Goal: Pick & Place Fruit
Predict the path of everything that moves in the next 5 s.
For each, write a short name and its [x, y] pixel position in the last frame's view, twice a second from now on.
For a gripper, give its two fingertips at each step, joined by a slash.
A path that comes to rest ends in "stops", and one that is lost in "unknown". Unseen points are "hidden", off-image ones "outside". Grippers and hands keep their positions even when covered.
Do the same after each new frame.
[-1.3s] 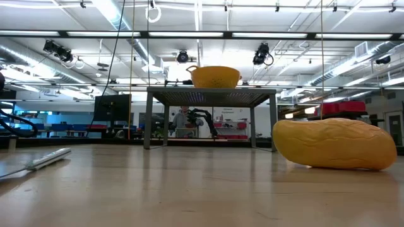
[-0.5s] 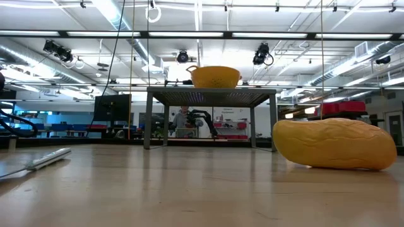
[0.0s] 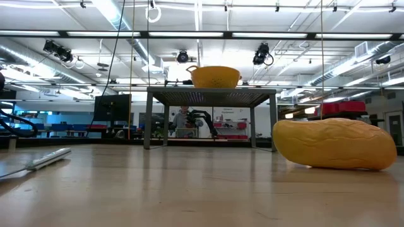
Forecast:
dark avocado-like fruit: hidden hidden hidden hidden hidden hidden hidden [171, 0] [178, 1] [194, 17] [196, 23]
robot's left gripper: outside outside outside outside outside outside outside [178, 1]/outside [182, 1]/outside [202, 22]/[205, 11] [202, 28]/[205, 19]

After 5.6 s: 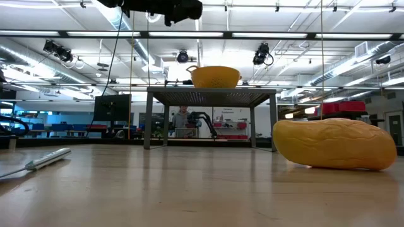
dark avocado-like fruit: [192, 9] [198, 23] [202, 32] [205, 38] [205, 45] [211, 50] [207, 59] [206, 65] [205, 70] [204, 73] [204, 73]
robot's left gripper: [197, 13]/[202, 5] [199, 20]/[204, 12] [209, 43]/[214, 35] [211, 42]/[215, 35] [210, 49]/[215, 42] [214, 56]/[220, 49] [212, 64]/[217, 57] [211, 65]/[217, 59] [210, 66]/[217, 59] [208, 59]/[215, 51] [209, 54]/[215, 46]

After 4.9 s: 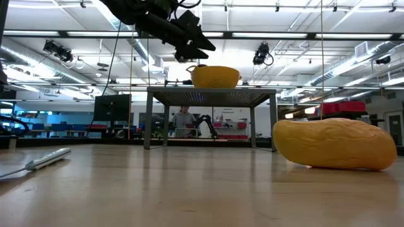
robot's left gripper: [208, 56]/[215, 49] [212, 34]/[215, 26] [220, 17]/[222, 9] outside outside outside outside outside outside outside outside
robot's right gripper: outside outside outside outside outside outside outside outside outside outside [282, 5]/[282, 5]

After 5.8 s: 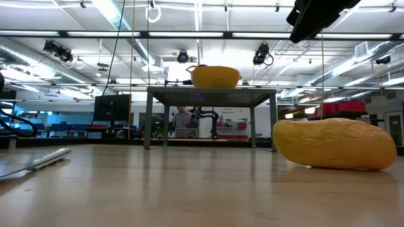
robot's right gripper: [295, 39]/[291, 43] [294, 40]/[281, 59] [296, 41]/[279, 63] [311, 57]/[290, 82] [315, 70]/[292, 96] [328, 74]/[301, 100] [332, 49]/[305, 80] [338, 85]/[308, 103] [334, 121]/[307, 125] [336, 160]/[307, 151] [347, 169]/[314, 159]

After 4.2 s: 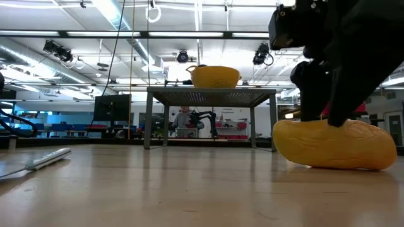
yellow-orange papaya: [335, 144] [336, 144] [336, 144] [340, 144] [342, 144] [340, 140] [332, 118] [324, 96] [307, 94] [267, 66] [270, 44]
robot's right gripper: [331, 127]/[305, 128] [348, 169]/[315, 159] [347, 169]/[315, 159] [346, 168]/[320, 161] [346, 168]/[322, 162] [346, 168]/[322, 162] [352, 154]/[326, 153] [325, 110]/[308, 117] [308, 108]/[295, 115] [266, 75]/[260, 85] [256, 62]/[252, 72]

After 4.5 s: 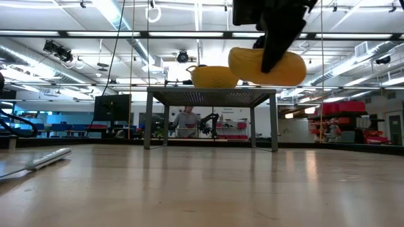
yellow-orange papaya: [267, 66] [270, 44] [273, 23] [275, 5] [273, 3] [271, 1] [279, 0] [285, 0] [278, 0] [265, 10] [254, 12]
robot's right gripper: [266, 75]/[260, 85] [256, 62]/[252, 72] [258, 23]/[258, 34] [266, 6]/[268, 19] [263, 5]/[266, 17] [255, 0]/[259, 12] outside/[272, 0] outside outside/[275, 3] [252, 13]/[258, 22] [248, 17]/[254, 26]

